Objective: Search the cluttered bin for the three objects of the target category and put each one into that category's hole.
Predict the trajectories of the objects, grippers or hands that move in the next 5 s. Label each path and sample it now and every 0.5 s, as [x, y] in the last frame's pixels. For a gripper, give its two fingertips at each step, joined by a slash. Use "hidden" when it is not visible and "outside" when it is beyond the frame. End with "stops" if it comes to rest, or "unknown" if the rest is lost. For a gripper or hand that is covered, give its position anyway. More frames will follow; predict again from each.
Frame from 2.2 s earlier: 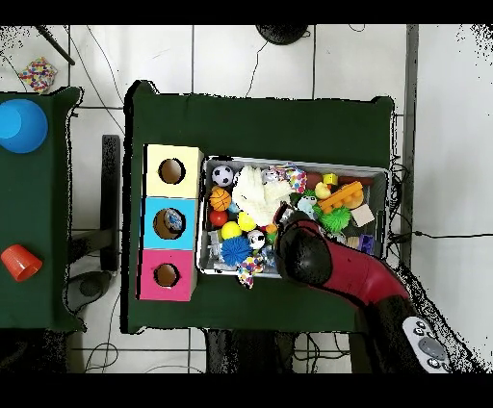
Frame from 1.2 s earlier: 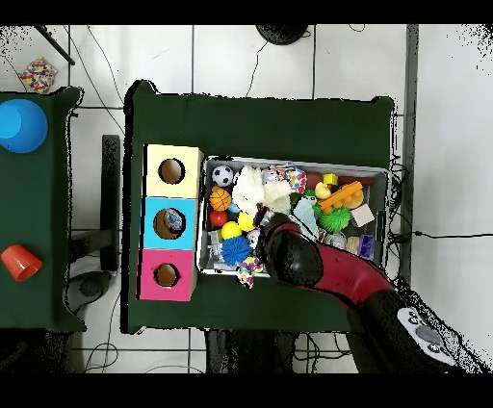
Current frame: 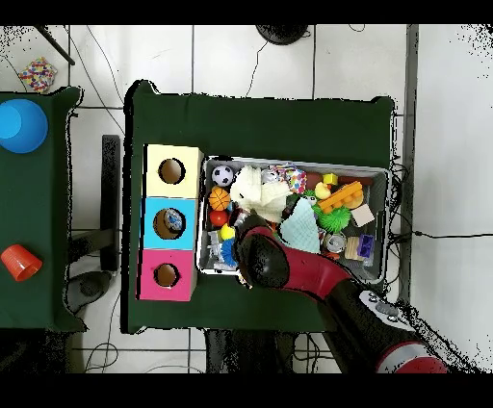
gripper: [242, 205]/[255, 210] [241, 206]/[254, 211] [243, 209]/[257, 214] [246, 215]/[260, 221] [248, 215]/[261, 220] [248, 215]/[261, 220] [249, 214]/[262, 220] [250, 214]/[263, 220] [251, 212]/[265, 218] stops

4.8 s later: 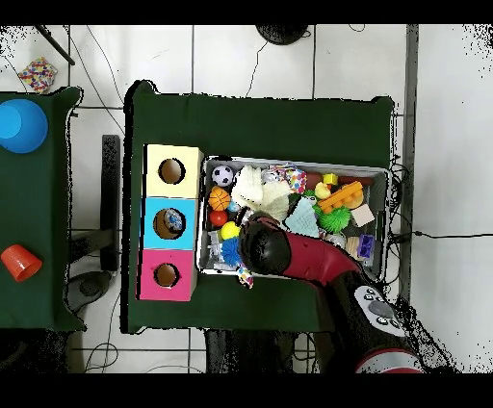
gripper: [253, 210]/[266, 215] [252, 212]/[266, 217] [255, 214]/[269, 219] [256, 214]/[270, 219] [256, 214]/[270, 219] [257, 214]/[270, 219] [259, 216]/[272, 221] [259, 216]/[273, 221] [261, 215]/[274, 221] [258, 212]/[272, 217] [258, 210]/[271, 215]

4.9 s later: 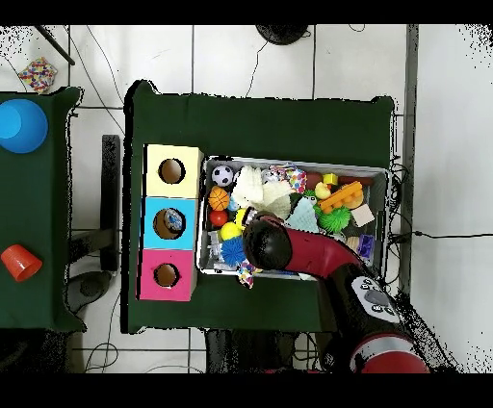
multicoloured dotted pouch: [291, 178] [291, 178] [291, 178] [292, 178] [295, 179] [296, 179] [296, 179] [297, 179] [298, 179] stops
gripper: [258, 210]/[271, 215] [258, 210]/[271, 215] [258, 209]/[271, 214] [256, 202]/[270, 206] [254, 196]/[269, 200] [258, 195]/[272, 199] [258, 195]/[273, 199] [259, 195]/[273, 199] [263, 195]/[277, 199] [264, 194]/[278, 199] [258, 213]/[272, 218]

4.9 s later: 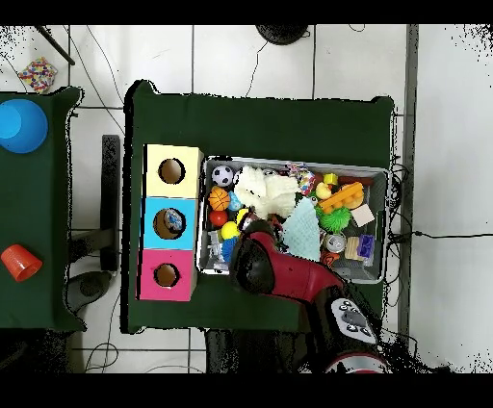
gripper: [259, 211]/[273, 216] [260, 221]/[273, 226] [265, 223]/[278, 228] [269, 222]/[282, 228] [270, 222]/[283, 228] [269, 222]/[282, 228] [267, 223]/[280, 228] [264, 227]/[279, 233] [261, 227]/[275, 233] [259, 230]/[273, 236] [261, 235]/[274, 241]

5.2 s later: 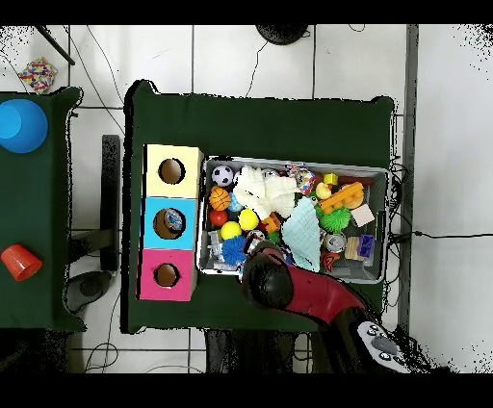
gripper: [261, 236]/[274, 242] [258, 237]/[272, 242] [256, 234]/[270, 238] [256, 229]/[269, 234] [255, 224]/[269, 228] [255, 223]/[269, 227] [252, 223]/[266, 227] [244, 220]/[258, 224] [242, 218]/[256, 222] [242, 220]/[256, 223] [239, 230]/[254, 233]

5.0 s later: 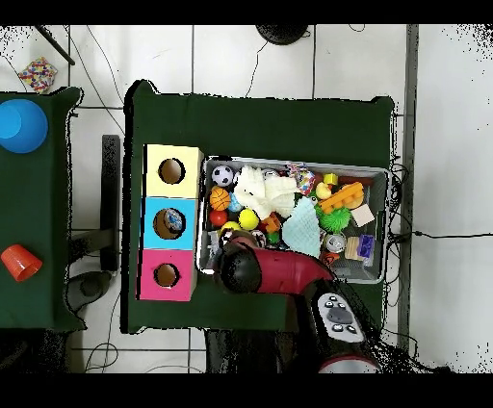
gripper: [239, 231]/[253, 234] [243, 233]/[257, 236] [263, 222]/[278, 227] [272, 218]/[287, 224] [288, 199]/[301, 207] [278, 188]/[292, 195] [267, 180]/[280, 187] [262, 187]/[275, 193] [258, 190]/[271, 196] stops

